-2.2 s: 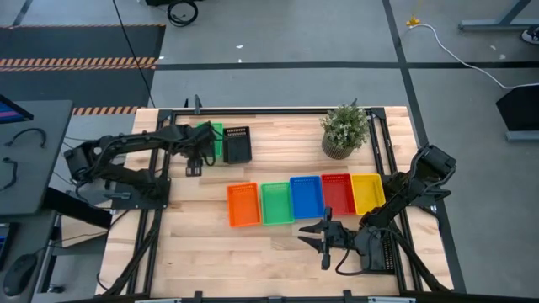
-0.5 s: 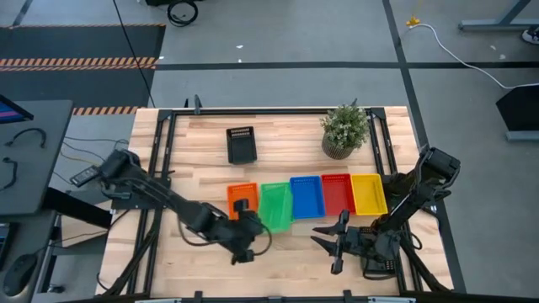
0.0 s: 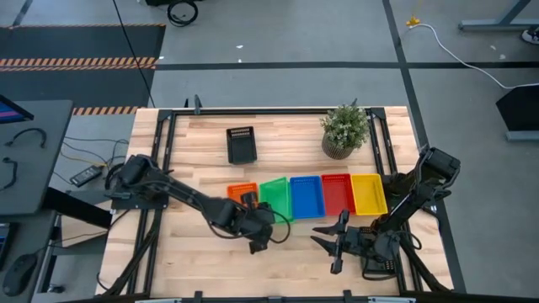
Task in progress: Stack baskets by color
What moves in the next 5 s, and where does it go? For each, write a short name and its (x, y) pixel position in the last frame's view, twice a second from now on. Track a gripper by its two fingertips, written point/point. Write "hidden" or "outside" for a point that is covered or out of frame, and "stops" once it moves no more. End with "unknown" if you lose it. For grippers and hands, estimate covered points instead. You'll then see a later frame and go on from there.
black plastic basket: (242, 145) (242, 145) (242, 145) (242, 145) (240, 144) (239, 143) (240, 143) (241, 142) (257, 154) (266, 170) (267, 175)
robot's left gripper: (267, 220)/(267, 221) (267, 215)/(269, 222) (242, 194)/(243, 202) (230, 162)/(232, 169) (232, 158)/(233, 167) (235, 157)/(236, 164) (238, 155)/(239, 165) (240, 159)/(241, 163) (249, 167)/(249, 168) (260, 195)/(260, 195) (263, 197)/(263, 197)
robot's right gripper: (310, 237)/(312, 229) (310, 237)/(312, 229) (312, 240)/(313, 232) (307, 234)/(309, 226) (297, 228)/(299, 221) (296, 228)/(298, 221) (296, 228)/(298, 221) (296, 228)/(298, 221) (287, 239)/(288, 231) (268, 220)/(269, 209) (269, 207)/(270, 196)

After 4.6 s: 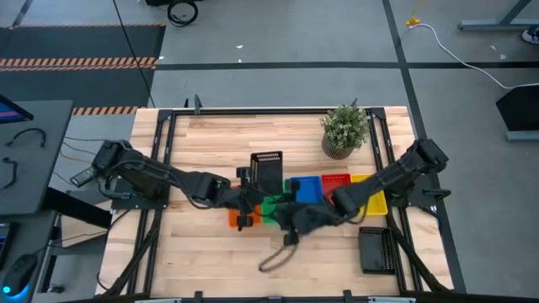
black plastic basket: (267, 173) (267, 175) (268, 176) (285, 207) (321, 234) (364, 246) (380, 250) (378, 249) stops
robot's left gripper: (262, 195)/(262, 196) (263, 197)/(263, 197) (263, 198)/(263, 199) (261, 196)/(261, 203) (239, 185)/(241, 194) (239, 186)/(241, 195) (239, 186)/(241, 194) (239, 186)/(241, 195) (238, 192)/(239, 200) (208, 190)/(211, 195) (194, 207)/(194, 207)
robot's right gripper: (267, 216)/(268, 204) (269, 204)/(270, 193) (267, 202)/(267, 192) (273, 210)/(273, 209) (338, 288)/(338, 287) (374, 281)/(374, 280) (379, 269)/(379, 269) (382, 270)/(382, 266) (383, 273)/(384, 267) (337, 280)/(337, 277) outside

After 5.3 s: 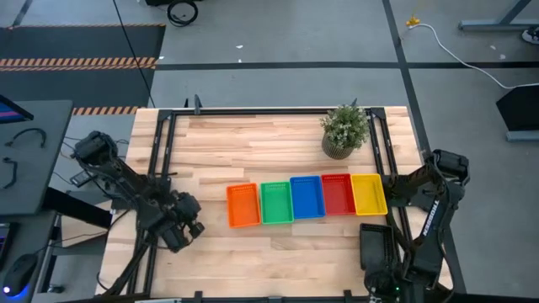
black plastic basket: (376, 247) (376, 243) (375, 240) stops
black plastic basket: (376, 247) (376, 244) (375, 241) stops
robot's left gripper: (201, 210)/(201, 210) (220, 197)/(220, 198) (233, 185)/(233, 186) (236, 179)/(236, 180) (219, 188)/(219, 189) (229, 208)/(229, 208) (240, 206)/(240, 206) (229, 201)/(229, 202) (223, 197)/(223, 197) (213, 187)/(213, 187) (197, 166)/(197, 166)
robot's right gripper: (375, 298)/(375, 298) (383, 284)/(383, 284) (380, 268)/(380, 268) (382, 272)/(382, 272) (351, 273)/(351, 273) (337, 274)/(337, 274) (335, 272)/(335, 272) (333, 267)/(333, 267) (334, 241)/(334, 241) (314, 215)/(314, 215) (330, 183)/(330, 183)

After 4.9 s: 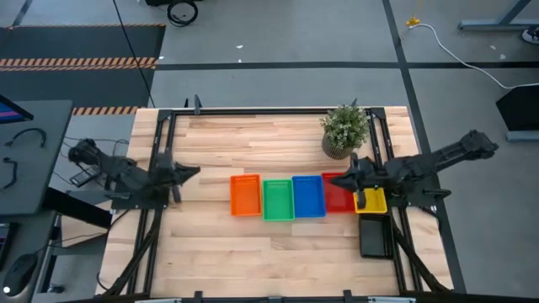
robot's left gripper: (201, 169)/(201, 169) (204, 168)/(204, 168) (210, 166)/(210, 166) (210, 167)/(210, 167) (210, 166)/(210, 167) (210, 167)/(210, 168) (210, 175)/(210, 177) stops
robot's right gripper: (327, 181)/(327, 181) (335, 190)/(335, 190) (340, 192)/(340, 192) (336, 177)/(336, 177) stops

